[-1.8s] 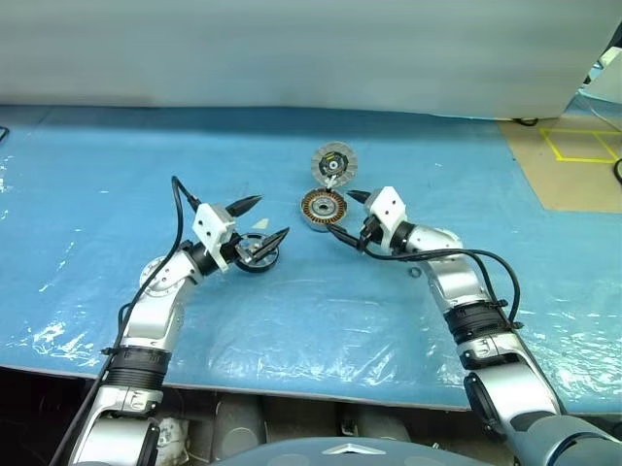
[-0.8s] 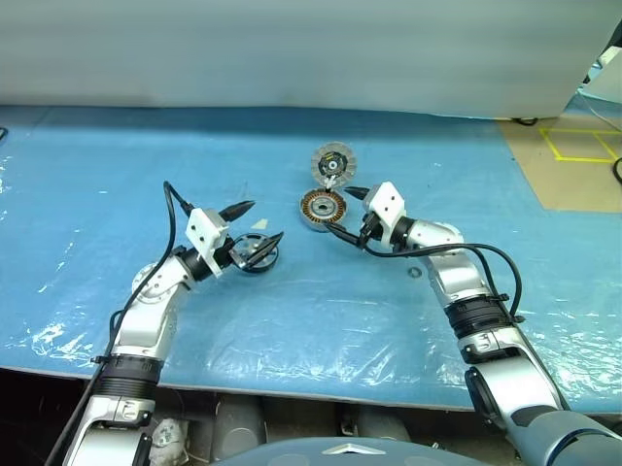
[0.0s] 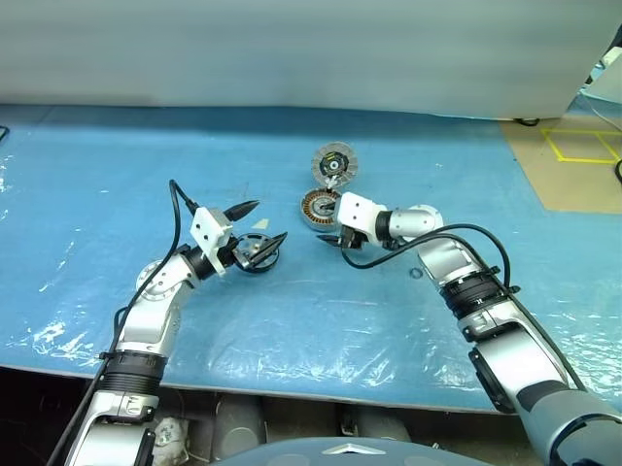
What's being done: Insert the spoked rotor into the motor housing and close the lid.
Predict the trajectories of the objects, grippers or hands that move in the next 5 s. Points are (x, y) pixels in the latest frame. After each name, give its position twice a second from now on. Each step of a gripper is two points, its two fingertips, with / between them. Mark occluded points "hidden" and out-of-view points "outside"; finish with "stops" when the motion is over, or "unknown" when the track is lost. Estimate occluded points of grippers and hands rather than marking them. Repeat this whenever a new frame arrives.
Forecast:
motor housing with copper coils: (323, 210) (328, 208) (326, 219) (324, 230) stops
round silver motor lid: (334, 164) (352, 167) (342, 175) (332, 183) stops
small metal ring: (415, 272) (415, 272) (417, 273) (419, 274) (419, 274) (419, 274) (419, 274) (396, 249) (356, 224) (327, 226) (323, 228)
left gripper: (259, 202)/(288, 232) (259, 202)/(287, 232) (260, 203)/(287, 234) (261, 205)/(288, 236) (273, 208)/(297, 241) (283, 208)/(305, 243) (285, 209)/(307, 244) (281, 210)/(303, 244) (273, 210)/(296, 243) (266, 211)/(291, 242) (264, 212)/(290, 243)
right gripper: (320, 207)/(316, 236) (322, 217)/(326, 225) (332, 219)/(332, 236) (342, 221)/(339, 246) (390, 234)/(380, 255) (420, 253)/(407, 271) (423, 264)/(412, 279) (398, 243)/(391, 255) (357, 219)/(353, 229) (328, 221)/(324, 230) (322, 224)/(320, 231)

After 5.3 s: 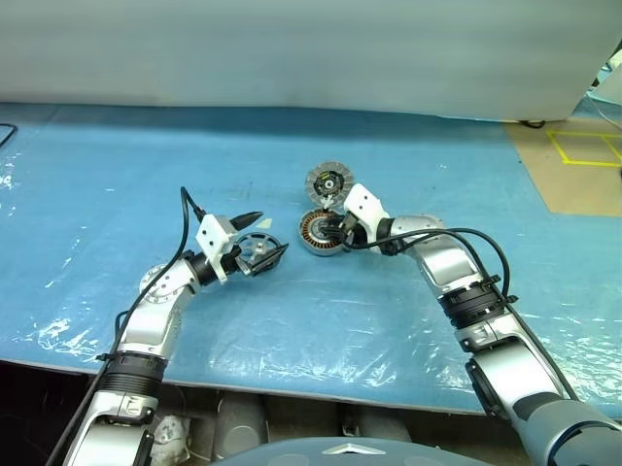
motor housing with copper coils: (324, 232) (324, 232) (324, 232) (324, 232) (326, 229) (328, 225) (328, 225) (328, 225) (332, 227) (333, 241) (330, 264)
round silver motor lid: (329, 184) (329, 184) (329, 184) (329, 184) (330, 181) (330, 178) (330, 178) (332, 178) (341, 181) (347, 194) (343, 212)
small metal ring: (323, 229) (322, 229) (322, 229) hidden hidden hidden hidden (328, 221) (331, 224) (332, 237) (330, 260)
left gripper: (263, 213)/(289, 244) (264, 214)/(289, 244) (265, 214)/(290, 245) (267, 215)/(291, 245) (268, 216)/(293, 247) (270, 217)/(294, 248) (271, 219)/(296, 251) stops
right gripper: (322, 225)/(320, 232) (322, 224)/(319, 233) (323, 221)/(314, 237) (313, 226)/(311, 230) (318, 221)/(318, 225) (320, 216)/(320, 220) (322, 219)/(319, 229) (329, 228)/(322, 245) (326, 237)/(322, 245) (324, 246)/(321, 256) (321, 261)/(320, 276)

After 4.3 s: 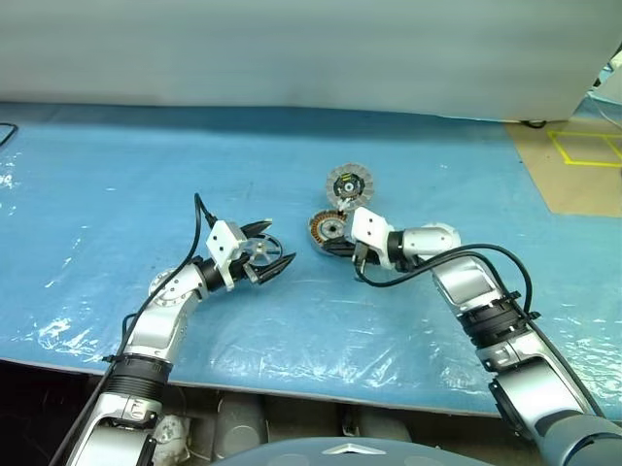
motor housing with copper coils: (333, 232) (331, 255) (329, 277) (328, 286) stops
round silver motor lid: (349, 186) (344, 205) (340, 224) (338, 231) stops
small metal ring: (332, 228) (330, 251) (328, 273) (328, 282) (328, 282) (328, 282) (328, 282) (328, 282) (328, 282) hidden hidden
left gripper: (272, 222)/(296, 253) (273, 224)/(297, 255) (274, 225)/(297, 256) (276, 226)/(299, 257) (276, 233)/(297, 268) (274, 257)/(292, 294) (271, 252)/(290, 288) (262, 232)/(276, 258) (254, 220)/(264, 239) (254, 228)/(261, 245) (262, 234)/(266, 253)
right gripper: (326, 241)/(322, 248) (322, 255)/(320, 268) (319, 269)/(319, 288) (321, 267)/(321, 278) (324, 274)/(324, 278) (325, 280)/(325, 284) (326, 273)/(326, 277) (328, 273)/(328, 277) (327, 277)/(327, 280) (319, 281)/(319, 285) (323, 285)/(323, 289)

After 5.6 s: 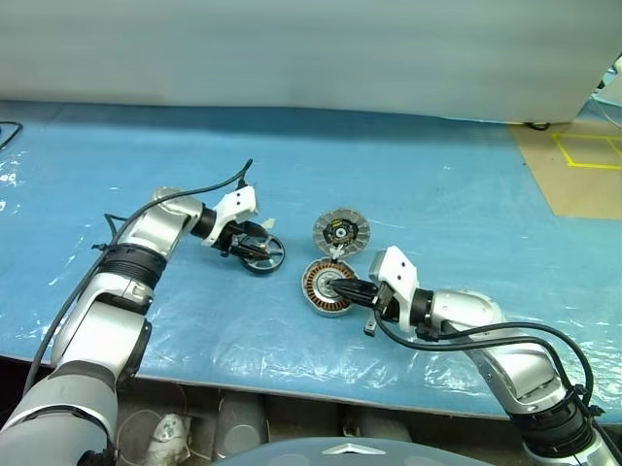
round silver motor lid: (340, 232) (340, 232) (340, 232) (342, 232) (345, 233) (346, 233) (346, 233) (342, 232) (323, 229) (316, 226) (316, 227)
spoked rotor: (261, 253) (253, 255) (250, 258) (268, 252) (290, 245) (315, 247) (325, 268) (324, 273) (319, 274) stops
left gripper: (268, 236)/(271, 256) (259, 239)/(259, 261) (250, 247)/(251, 269) (267, 243)/(268, 260) (289, 238)/(289, 248) (312, 241)/(312, 249) (324, 262)/(322, 271) (323, 267)/(320, 277) (319, 268)/(318, 280) stops
right gripper: (328, 282)/(328, 285) (333, 282)/(333, 285) (330, 281)/(330, 284) (345, 271)/(345, 275) (365, 261)/(365, 264) (374, 267)/(374, 271) (374, 276)/(374, 280) stops

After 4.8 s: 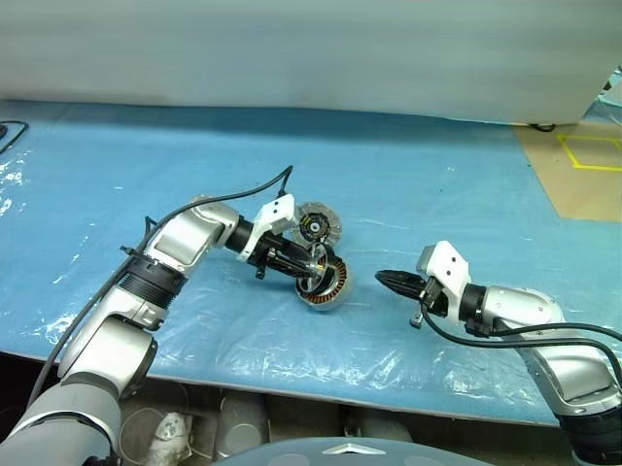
round silver motor lid: (315, 226) (318, 227) (327, 229) (338, 230) (338, 230) (340, 231) stops
spoked rotor: (317, 269) (317, 276) (321, 276) (324, 269) (323, 268) (327, 265) (323, 266) (330, 276) (334, 282) stops
left gripper: (314, 262)/(315, 275) (316, 271)/(314, 282) (320, 272)/(317, 282) (322, 266)/(319, 275) (322, 264)/(319, 273) (325, 260)/(322, 269) (321, 262)/(318, 271) (322, 260)/(322, 279) (332, 238)/(339, 267) (344, 231)/(352, 254) (350, 238)/(354, 251)

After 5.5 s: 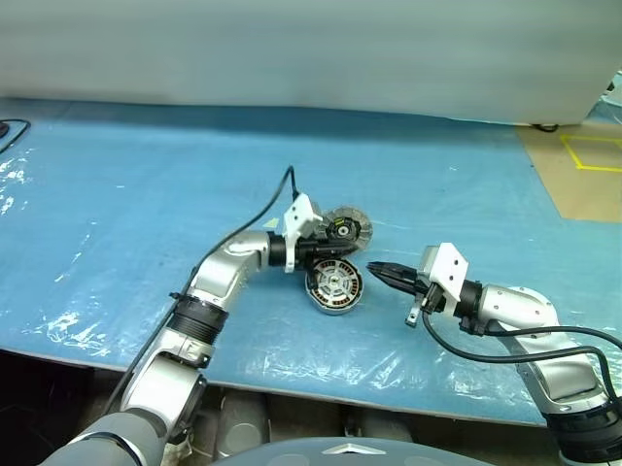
motor housing with copper coils: (334, 287) (334, 287) (337, 286) (337, 285) (337, 287) (335, 287) (333, 285) (328, 282) (325, 279) stops
round silver motor lid: (344, 230) (344, 230) (349, 231) (353, 245) (348, 283) (345, 283) (344, 282) (335, 279) (330, 274) (326, 272) (323, 271)
left gripper: (357, 245)/(357, 249) (325, 166)/(324, 170) (354, 192)/(354, 197) (370, 227)/(370, 232) (340, 283)/(337, 287) (324, 223)/(324, 227) (303, 262)/(302, 266) (287, 278)/(286, 281) stops
right gripper: (367, 264)/(367, 268) (364, 284)/(364, 288) (364, 292)/(364, 296) (372, 290)/(372, 294) (395, 253)/(395, 257) (356, 247)/(344, 267) (351, 253)/(335, 293) (334, 258)/(324, 291) (329, 254)/(319, 286) (325, 252)/(311, 282) (322, 250)/(306, 280)

